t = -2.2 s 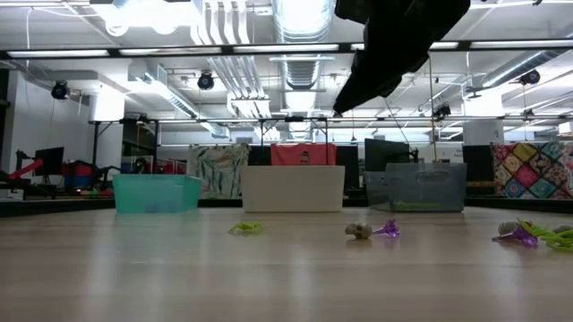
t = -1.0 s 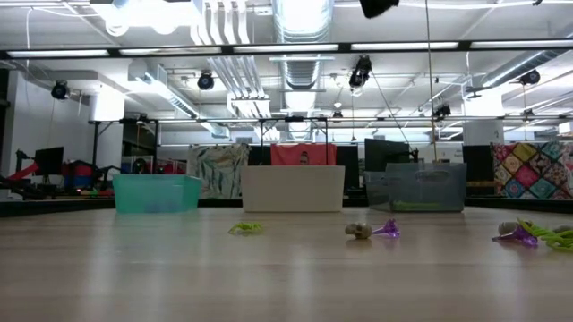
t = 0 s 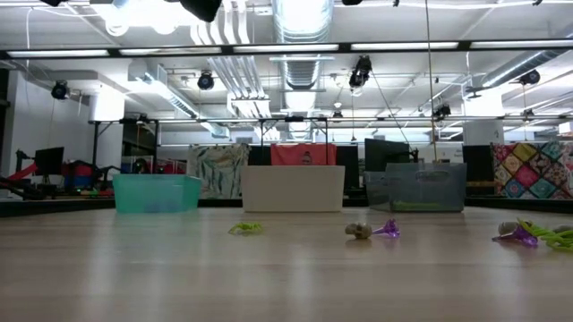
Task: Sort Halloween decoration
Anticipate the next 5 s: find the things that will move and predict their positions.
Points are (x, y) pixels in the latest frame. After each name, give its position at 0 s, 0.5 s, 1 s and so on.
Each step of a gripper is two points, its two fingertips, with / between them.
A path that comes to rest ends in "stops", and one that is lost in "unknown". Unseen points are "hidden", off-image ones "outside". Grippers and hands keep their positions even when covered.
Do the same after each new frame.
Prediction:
robot's left gripper: outside outside outside (289, 7)/outside (285, 23)/(289, 2) (284, 26)/(289, 5) (282, 33)/(286, 13) (179, 120)/(171, 107) outside outside outside
robot's right gripper: outside outside outside (314, 31)/(315, 32) (406, 151)/(406, 151) (410, 167)/(413, 167) (399, 150)/(405, 150) (386, 114)/(391, 115) (379, 102)/(384, 104) stops

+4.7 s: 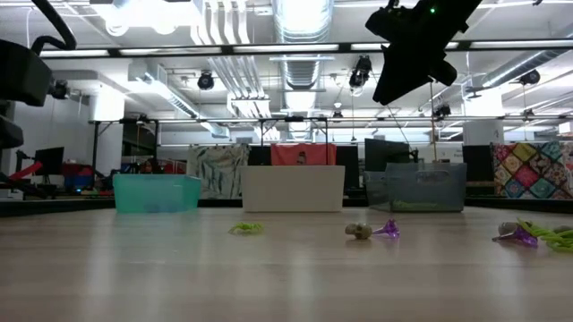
robot's left gripper: outside outside outside outside (175, 134)/(174, 134) (261, 119)/(261, 119) (268, 139)/(268, 139) (263, 175)/(264, 176) (264, 171)/(267, 175) (277, 125)/(281, 125) (281, 93)/(279, 91)
robot's right gripper: (377, 100)/(382, 103) (377, 101)/(382, 103) (377, 101)/(382, 103) (378, 99)/(383, 101) (383, 93)/(386, 95) (407, 96)/(408, 99) (397, 93)/(399, 97) (396, 93)/(398, 97) (394, 90)/(395, 95) (388, 86)/(390, 91) (383, 95)/(385, 99)

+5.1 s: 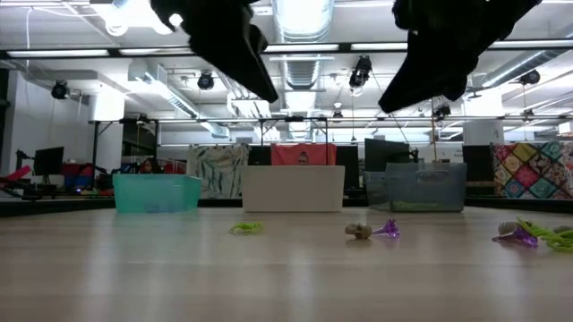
small plastic skull: (359, 231) (359, 231) (359, 231) (359, 231) (359, 231) (359, 231) (359, 231) (359, 231) (355, 229) (315, 199) (296, 195)
robot's left gripper: (273, 98)/(268, 96) (243, 122)/(232, 120) (228, 100)/(217, 99) (223, 98)/(213, 96) (223, 97)/(214, 95) (224, 97)/(214, 94) (224, 96)/(215, 94) (224, 96)/(215, 94) (225, 95)/(216, 93) (218, 65)/(208, 61) (170, 2)/outside
robot's right gripper: (383, 106)/(386, 110) (366, 121)/(366, 124) (349, 131)/(347, 135) (341, 160)/(337, 162) (348, 198)/(344, 195) (340, 188)/(337, 186) (349, 192)/(348, 192) (360, 202)/(351, 199) (363, 235)/(358, 232) (335, 206)/(335, 206) (259, 123)/(259, 123)

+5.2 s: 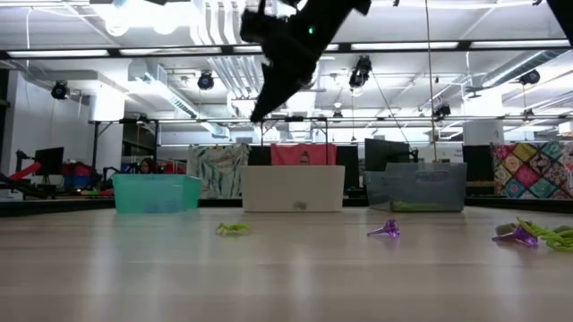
small plastic skull: (300, 206) (319, 213) (327, 216) (327, 216) (327, 216) hidden hidden hidden hidden hidden hidden
robot's left gripper: (165, 0)/outside (160, 25)/(153, 23) (160, 36)/(153, 34) (160, 36)/(153, 34) (162, 35)/(156, 33) (163, 34)/(157, 32) (166, 30)/(161, 28) (168, 27)/(164, 25) (168, 27)/(164, 25) (168, 27)/(164, 25) (141, 39)/(129, 29)
robot's right gripper: (258, 119)/(258, 119) (317, 160)/(317, 160) (345, 184)/(342, 184) (335, 207)/(327, 202) (334, 221)/(329, 218) (331, 219)/(330, 219) (294, 151)/(294, 151) (274, 132)/(275, 132) (276, 137)/(278, 138) (273, 133)/(280, 137) (276, 78)/(279, 84)

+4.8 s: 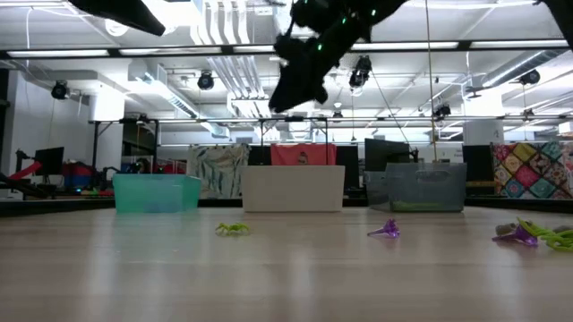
green toy spider: hidden hidden hidden hidden (11, 242) (11, 242) (11, 242) (11, 242) (11, 242) (55, 208) (110, 166)
robot's left gripper: (162, 30)/(156, 25) (111, 67)/(90, 57) (49, 131)/(33, 131) outside (15, 232)/(15, 232) (65, 137)/(65, 137) (24, 156)/(24, 156) (25, 200)/outside (33, 254)/outside (1, 258)/outside (55, 208)/(55, 208)
robot's right gripper: (273, 104)/(278, 109) (290, 46)/(290, 54) (324, 28)/(321, 37) (331, 46)/(328, 51) (331, 48)/(329, 53) (321, 35)/(319, 41) (315, 25)/(313, 31) (313, 21)/(311, 28) (316, 33)/(315, 40) (321, 43)/(319, 49) (329, 42)/(326, 48)

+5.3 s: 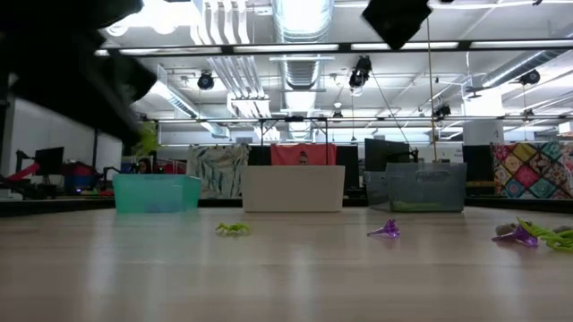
green toy spider: (143, 140) (292, 76) hidden hidden hidden hidden hidden hidden hidden hidden hidden
robot's left gripper: (136, 146)/(136, 146) (294, 67)/(294, 67) (362, 93)/(362, 93) (397, 127)/(397, 127) (390, 141)/(395, 141) (376, 99)/(382, 99) (324, 13)/(326, 10) (273, 6)/(274, 3) (268, 24)/(269, 20) stops
robot's right gripper: (374, 7)/(369, 14) outside outside outside outside outside outside (421, 113)/(423, 119) (421, 151)/(417, 155) (407, 184)/(392, 183) (410, 235)/(387, 227)

